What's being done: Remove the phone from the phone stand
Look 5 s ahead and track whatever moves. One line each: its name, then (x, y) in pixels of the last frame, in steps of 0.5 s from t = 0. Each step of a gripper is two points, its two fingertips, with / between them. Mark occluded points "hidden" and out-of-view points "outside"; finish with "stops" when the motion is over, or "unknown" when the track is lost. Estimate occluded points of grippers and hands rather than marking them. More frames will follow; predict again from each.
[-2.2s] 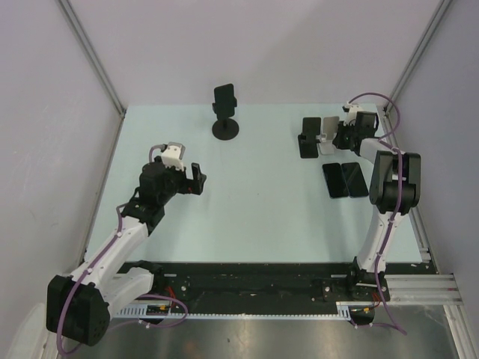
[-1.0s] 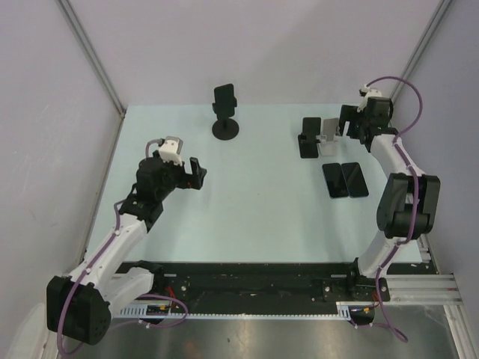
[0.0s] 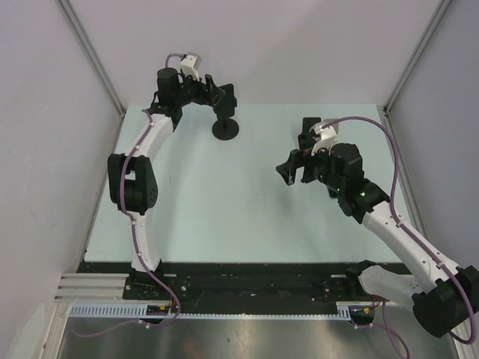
black phone: (225, 100) (225, 115) (226, 129) (231, 149) (235, 167) (236, 176) hidden hidden (234, 170) (235, 173) (235, 175)
black round-base phone stand: (225, 120) (223, 133) (222, 147) (227, 167) (231, 183) (233, 191) (232, 191) (231, 191) (231, 194) (231, 198) (231, 200)
robot's left gripper: (209, 87)/(224, 92) (222, 93)/(223, 94) (224, 121)/(225, 121) (230, 159)/(231, 160) (226, 163)/(241, 168) (189, 145)/(213, 151) (175, 167)/(199, 170) (179, 168)/(204, 175) (201, 176)/(222, 188) (217, 176)/(235, 187) (230, 182)/(234, 185)
robot's right gripper: (278, 167)/(300, 159) (274, 175)/(295, 165) (271, 177)/(290, 164) (263, 177)/(281, 163) (250, 186)/(268, 170) (232, 183)/(254, 166) (220, 177)/(246, 165) (230, 169)/(240, 165) (237, 165)/(238, 165) (237, 171)/(238, 170) (237, 171)/(239, 170)

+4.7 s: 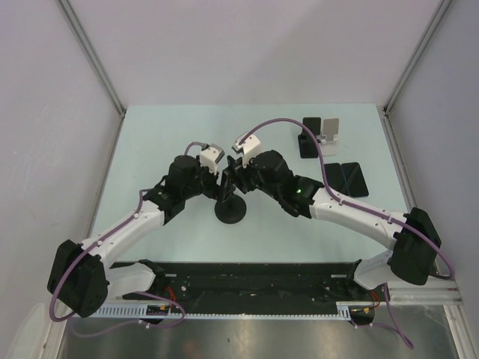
black phone: (235, 174) (235, 175) (235, 175) (236, 176) (238, 177) (239, 174) (233, 165) (262, 145) (281, 150) (278, 158) (273, 157)
robot's left gripper: (219, 178)/(235, 187) (230, 182)/(235, 185) (230, 182)/(235, 186) (228, 183)/(234, 187) (228, 186)/(234, 189) (227, 188)/(233, 190) (225, 186)/(231, 189) (218, 184)/(233, 192) (212, 163)/(235, 179) (245, 162)/(265, 187) (256, 160)/(275, 180)
robot's right gripper: (237, 172)/(238, 171) (235, 171)/(240, 168) (232, 167)/(236, 165) (235, 172)/(236, 172) (240, 173)/(242, 173) (242, 169)/(243, 169) (236, 159)/(238, 159) (264, 139)/(265, 139) (283, 144)/(285, 144) (281, 151)/(282, 151) (277, 155)/(278, 155)

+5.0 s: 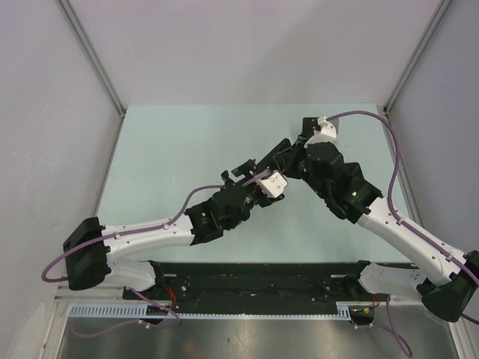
black phone: (272, 157) (275, 157) (265, 151) (263, 152) (261, 154) (267, 159) (285, 171) (304, 183) (314, 188) (312, 185) (312, 182)
robot's left gripper: (256, 160)/(275, 180) (266, 168)/(266, 168) (265, 167)/(265, 167) (259, 165)/(259, 165) (260, 167)/(260, 167) (255, 165)/(261, 168) (218, 149)/(240, 158) (185, 158)/(211, 166) (181, 160)/(208, 167) (183, 161)/(210, 168) (179, 162)/(205, 168)
robot's right gripper: (277, 155)/(278, 155) (275, 153)/(277, 154) (269, 137)/(292, 140) (256, 140)/(280, 137) (244, 147)/(269, 141) (248, 150)/(270, 145) (286, 143)/(307, 142) (302, 177)/(321, 175) (304, 183)/(322, 180) (302, 181)/(320, 178) (302, 177)/(320, 174)

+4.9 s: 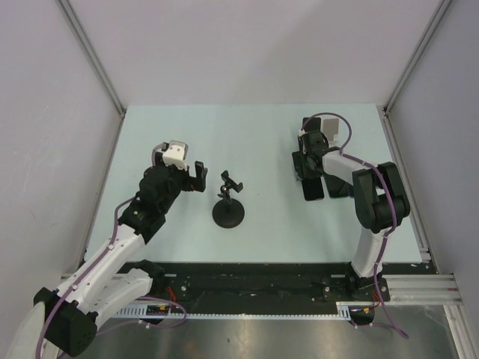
black round-base phone stand: (228, 202) (228, 202) (228, 202) (228, 202) (228, 202) (228, 202) (228, 202) (228, 202) (226, 194) (256, 151) (279, 129)
robot's left gripper: (179, 162)/(206, 168) (168, 159)/(194, 163) (172, 159)/(198, 164) (175, 160)/(200, 166) stops
robot's right gripper: (302, 178)/(320, 174) (300, 176)/(321, 173) (298, 179)/(317, 176) (301, 182)/(318, 179) (306, 181)/(323, 179) (302, 173)/(319, 170) (256, 184)/(267, 169) (239, 196)/(243, 178) (235, 190)/(235, 189) (261, 143)/(261, 142) (282, 125)/(283, 125)

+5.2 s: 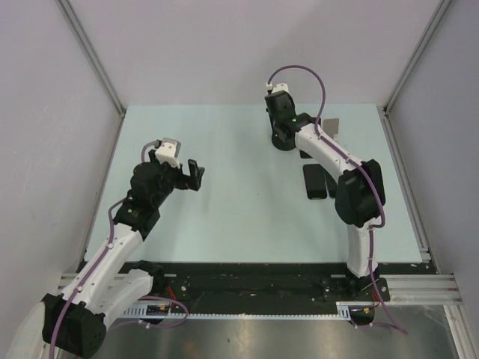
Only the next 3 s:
robot's left gripper: (178, 161)/(203, 168) (178, 161)/(203, 168) (178, 161)/(203, 167) (178, 161)/(203, 167) (167, 156)/(194, 159) (106, 150)/(138, 142) (95, 152)/(128, 142)
robot's right gripper: (283, 126)/(284, 126) (283, 127)/(283, 127) (283, 128)/(283, 128) (281, 128)/(289, 126) (290, 113)/(318, 112) (378, 110)/(410, 123) (389, 118)/(421, 133)

